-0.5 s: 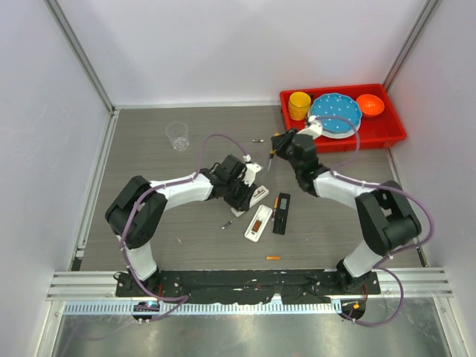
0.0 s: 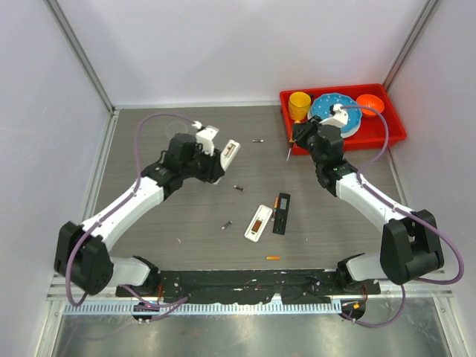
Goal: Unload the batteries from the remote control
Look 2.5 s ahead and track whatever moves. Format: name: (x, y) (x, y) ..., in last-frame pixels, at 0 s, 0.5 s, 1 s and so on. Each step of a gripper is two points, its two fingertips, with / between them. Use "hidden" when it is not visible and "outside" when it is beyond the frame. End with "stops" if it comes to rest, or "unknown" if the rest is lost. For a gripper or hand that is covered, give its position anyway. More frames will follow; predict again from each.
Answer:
slim white remote control: (225, 161) (201, 185) (196, 196) stops
orange-handled screwdriver: (292, 141) (279, 167) (274, 178) stops
robot's left gripper: (217, 169)/(225, 173) (192, 194)/(201, 195) (192, 205)/(200, 205) (186, 202)/(209, 200) (190, 188)/(213, 186) (175, 170)/(200, 168)
robot's right gripper: (293, 126)/(297, 128) (278, 147)/(282, 148) (271, 171)/(274, 172) (260, 164)/(277, 167) (261, 164)/(279, 167) (283, 143)/(307, 147)

